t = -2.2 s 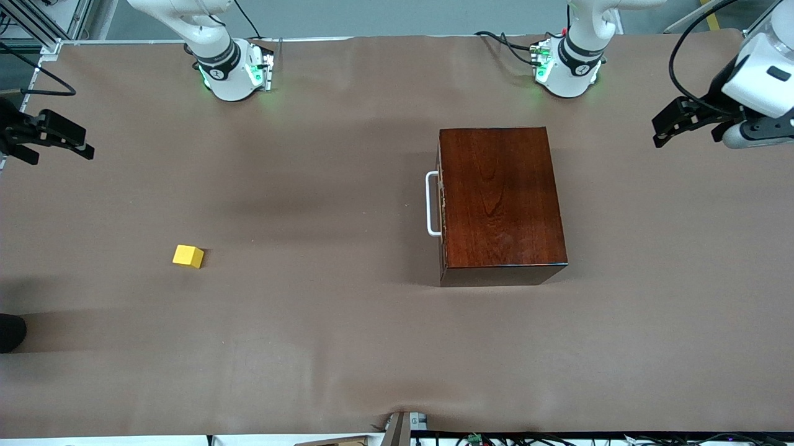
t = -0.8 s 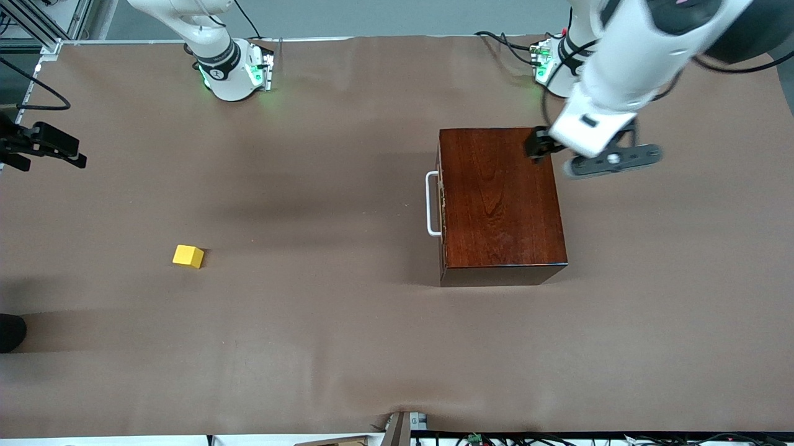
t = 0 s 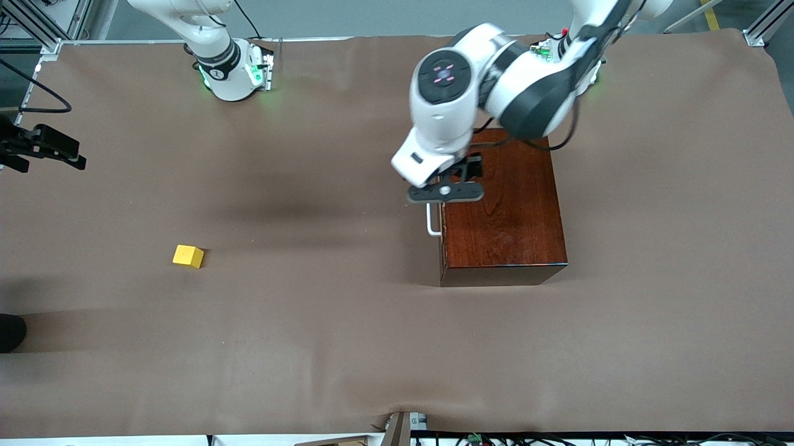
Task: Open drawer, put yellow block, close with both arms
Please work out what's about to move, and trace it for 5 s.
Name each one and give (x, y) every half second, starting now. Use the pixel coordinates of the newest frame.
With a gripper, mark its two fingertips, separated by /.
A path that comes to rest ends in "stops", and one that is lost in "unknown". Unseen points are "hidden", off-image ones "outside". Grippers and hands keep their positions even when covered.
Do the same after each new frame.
wooden drawer with white handle: (493, 204) (493, 204) (493, 204) (493, 204) (493, 204) (492, 204) (489, 204) (476, 204) (464, 204) (450, 204) (447, 204)
robot's left gripper: (421, 182)/(463, 180) (396, 204)/(433, 201) (394, 208)/(429, 205) (396, 209)/(430, 206) (396, 209)/(430, 206) (397, 209)/(431, 206) (394, 209)/(427, 206) (372, 212)/(407, 207) (369, 216)/(403, 209) (352, 212)/(387, 206) (350, 211)/(384, 206)
robot's right gripper: (30, 167)/(83, 165) (29, 168)/(82, 166) (42, 182)/(91, 181) (41, 213)/(86, 214) (65, 243)/(106, 245) (99, 263)/(135, 265) (132, 267)/(165, 269) (160, 261)/(191, 266) (175, 257)/(199, 262) (179, 255)/(196, 258) (177, 252)/(195, 256)

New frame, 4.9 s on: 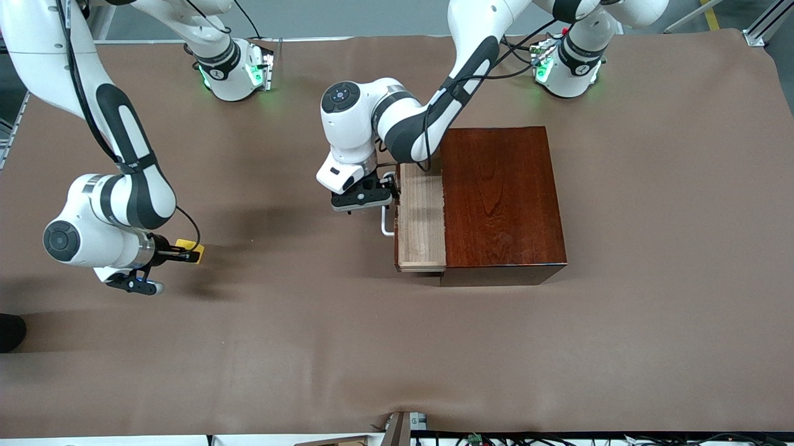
yellow block: (189, 251) (186, 252) (178, 255) (154, 253) (130, 249) (125, 236) (148, 211) (172, 186) (234, 173) (313, 168) (352, 176)
robot's left gripper: (350, 211)/(384, 206) (349, 211)/(384, 206) (348, 209)/(383, 204) (340, 198)/(375, 193) (345, 194)/(381, 187) (399, 162)/(443, 148) (500, 155)/(549, 137) (611, 141)/(664, 124) (680, 134)/(739, 123) (687, 129)/(749, 126) (673, 126)/(731, 128)
robot's right gripper: (178, 252)/(195, 256) (175, 252)/(193, 256) (166, 258)/(185, 262) (140, 257)/(159, 262) (118, 249)/(139, 254) (100, 237)/(121, 244) (122, 206)/(142, 217) (159, 182)/(179, 196) (227, 164)/(244, 184) (305, 162)/(316, 185) (344, 168)/(348, 192)

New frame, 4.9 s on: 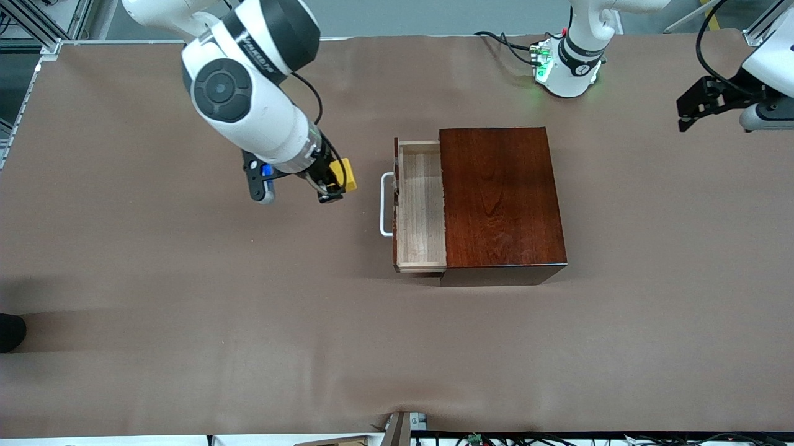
yellow block: (342, 175) (379, 181) (411, 187) (418, 191) stops
robot's left gripper: (683, 128)/(744, 128) (658, 131)/(713, 132) (659, 132)/(713, 129) (665, 130)/(719, 124) (668, 130)/(722, 124) (670, 136)/(723, 129) (666, 141)/(720, 134) (662, 140)/(716, 134) (562, 151)/(613, 148) (444, 176)/(487, 164) (370, 200)/(403, 180)
robot's right gripper: (334, 167)/(340, 190) (375, 172)/(377, 196) (408, 180)/(407, 201) (413, 184)/(413, 204) (417, 185)/(418, 204) (415, 178)/(415, 212) (388, 175)/(386, 214) (333, 179)/(330, 223) (259, 163)/(271, 208) (189, 160)/(211, 200) (122, 161)/(160, 185)

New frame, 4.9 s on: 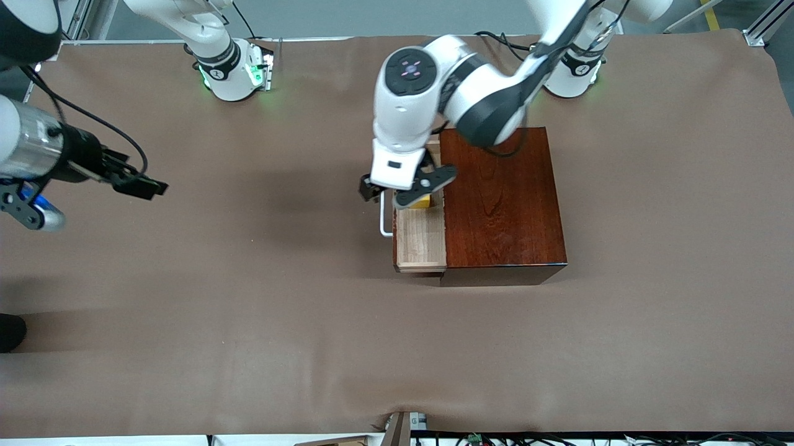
wooden drawer with white handle: (447, 204) (447, 204) (447, 204) (448, 204) (461, 204) (475, 204) (486, 204) (490, 204) stops
robot's left gripper: (377, 198)/(411, 178) (346, 211)/(374, 190) (346, 218)/(371, 196) (351, 221)/(374, 198) (370, 226)/(391, 200) (403, 217)/(418, 187) (411, 215)/(425, 184) (421, 217)/(434, 185) (422, 218)/(434, 186) (417, 218)/(437, 187) (463, 198)/(497, 167)
robot's right gripper: (130, 161)/(165, 188) (88, 159)/(136, 166) (62, 165)/(115, 158) (56, 149)/(110, 142) (24, 144)/(81, 140) (18, 140)/(75, 137) (20, 138)/(77, 135) (23, 139)/(79, 135) stops

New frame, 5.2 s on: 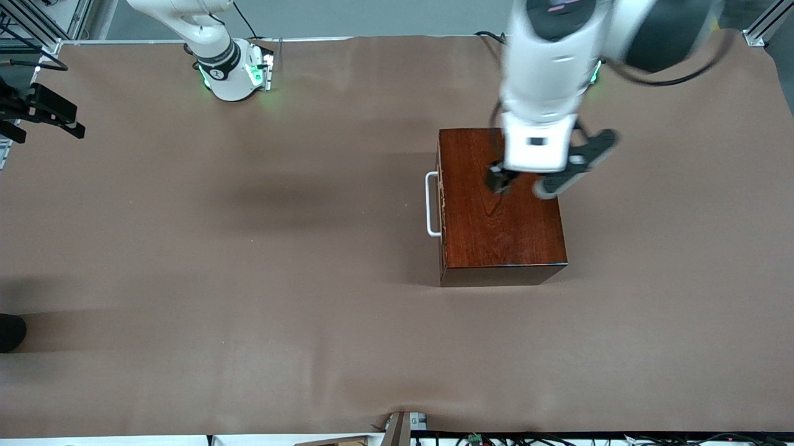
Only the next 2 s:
robot's left gripper: (503, 190)/(542, 161) (597, 163)/(646, 143) (657, 141)/(707, 128) (655, 139)/(708, 131) (667, 136)/(720, 128)

